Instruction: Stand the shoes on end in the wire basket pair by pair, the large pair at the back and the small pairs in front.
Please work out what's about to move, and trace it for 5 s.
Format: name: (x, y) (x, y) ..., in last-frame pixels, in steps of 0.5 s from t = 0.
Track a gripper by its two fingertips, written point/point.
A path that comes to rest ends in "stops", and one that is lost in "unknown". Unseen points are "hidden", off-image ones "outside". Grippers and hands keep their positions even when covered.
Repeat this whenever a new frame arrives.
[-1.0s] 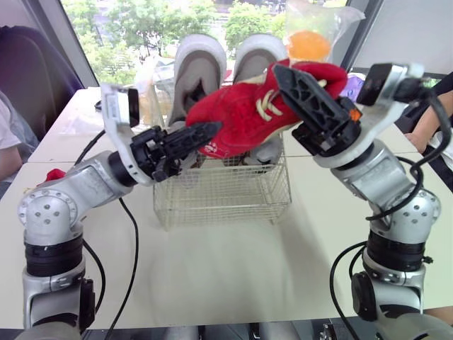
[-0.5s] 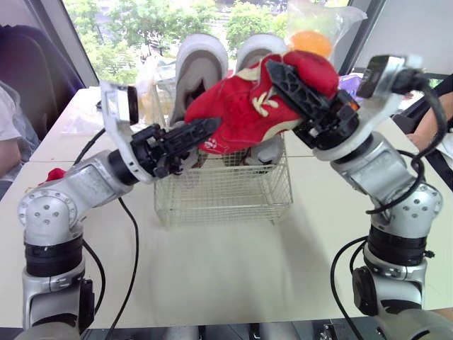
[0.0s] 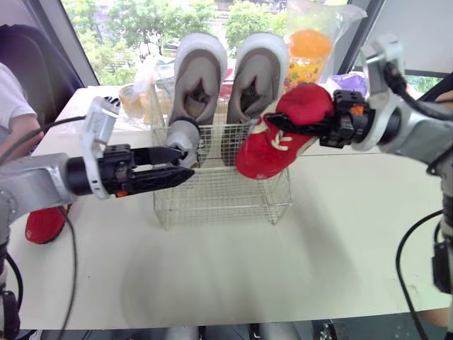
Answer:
small red sneaker: (284, 131) (264, 178) (271, 180) stops
small red sneaker: (50, 207) (50, 207) (50, 207) (50, 207) (48, 208) (43, 211) (112, 108) (163, 93) (134, 103) (161, 115) (189, 145)
left gripper: (187, 153)/(195, 171) (176, 151)/(187, 174) (151, 152)/(168, 169) (72, 179)/(82, 186) (43, 190)/(48, 193) (46, 191)/(48, 195) (102, 88)/(105, 90) (154, 74)/(161, 76) (118, 95)/(127, 93) (149, 114)/(158, 113) (174, 140)/(184, 138)
right gripper: (269, 115)/(265, 118) (251, 176)/(248, 181) (260, 144)/(267, 186) (267, 129)/(278, 176) (274, 122)/(286, 171) (281, 121)/(290, 170) (281, 123)/(288, 168) (263, 120)/(270, 165) (273, 125)/(280, 166) (274, 124)/(280, 165) (276, 116)/(284, 159)

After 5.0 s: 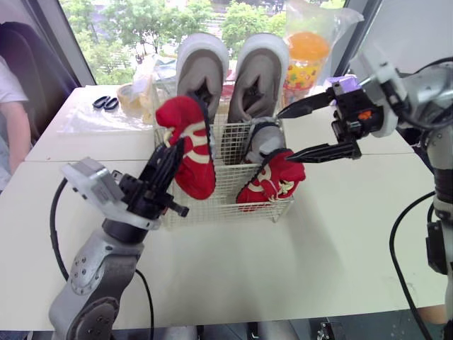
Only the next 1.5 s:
small red sneaker: (189, 145) (191, 158) (195, 177) (192, 186)
left gripper: (174, 140)/(184, 138) (180, 157)/(190, 157) (184, 180)/(197, 181) (171, 209)/(204, 230)

